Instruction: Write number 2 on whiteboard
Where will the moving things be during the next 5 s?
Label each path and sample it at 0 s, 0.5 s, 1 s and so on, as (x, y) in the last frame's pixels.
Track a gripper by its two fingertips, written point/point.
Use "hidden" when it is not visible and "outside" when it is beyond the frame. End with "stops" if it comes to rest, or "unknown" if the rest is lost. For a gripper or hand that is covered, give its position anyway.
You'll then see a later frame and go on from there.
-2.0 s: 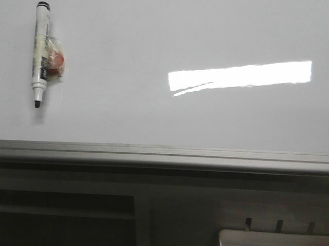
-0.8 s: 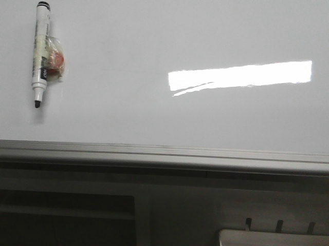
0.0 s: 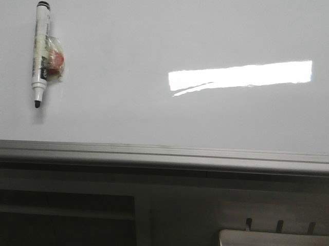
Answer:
white marker with taped red magnet: (42, 55) (42, 55) (42, 55) (42, 55) (42, 55) (42, 55) (42, 55) (42, 55) (42, 55) (60, 47) (78, 59)
left gripper: outside outside outside outside outside outside outside (2, 56)/(0, 51) (58, 85)/(31, 82) (67, 78)/(51, 72) (72, 98)/(56, 92)

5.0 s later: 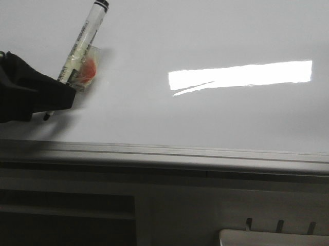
white marker with taped red magnet: (78, 59) (131, 80) (122, 112) (122, 112) (136, 104) (144, 59) (147, 21) (163, 6) (182, 6) (195, 11) (216, 32)
left gripper: (72, 98)/(56, 92) (99, 132)/(90, 105) (94, 155)/(87, 126) (97, 153)/(90, 123) (80, 147)/(75, 95) (0, 77)/(2, 37) outside outside outside outside outside
right gripper: outside (272, 72)/(268, 57) (158, 92)/(152, 78) (140, 112)/(134, 98) (150, 106)/(144, 93) (156, 58)/(151, 48) (163, 19)/(158, 15) (176, 3)/(172, 0) (188, 5)/(184, 0) outside (230, 28)/(225, 18)

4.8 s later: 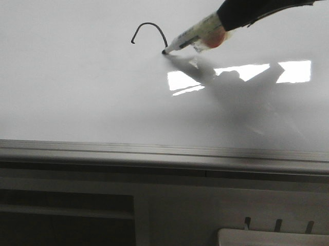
white marker with taped red magnet: (212, 28) (222, 38) (232, 48) (212, 55) (146, 55) (122, 49) (106, 38) (56, 26) (32, 30) (40, 42) (41, 48)
left gripper: outside outside outside outside (66, 79)/(59, 35) (82, 88)/(72, 53) (88, 83)/(75, 53) (54, 67)/(38, 55) (37, 67)/(21, 64) (50, 78)/(32, 76) (60, 81)/(41, 85)
right gripper: (225, 24)/(220, 13) (237, 35)/(232, 25) (250, 47)/(245, 36) (232, 54)/(226, 42) (168, 53)/(158, 39) (146, 46)/(135, 31) (123, 35)/(112, 18) outside outside outside outside

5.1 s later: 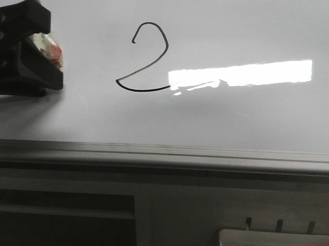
left gripper: (61, 80)/(42, 86) (49, 45)/(17, 61) outside outside outside outside outside outside outside outside outside

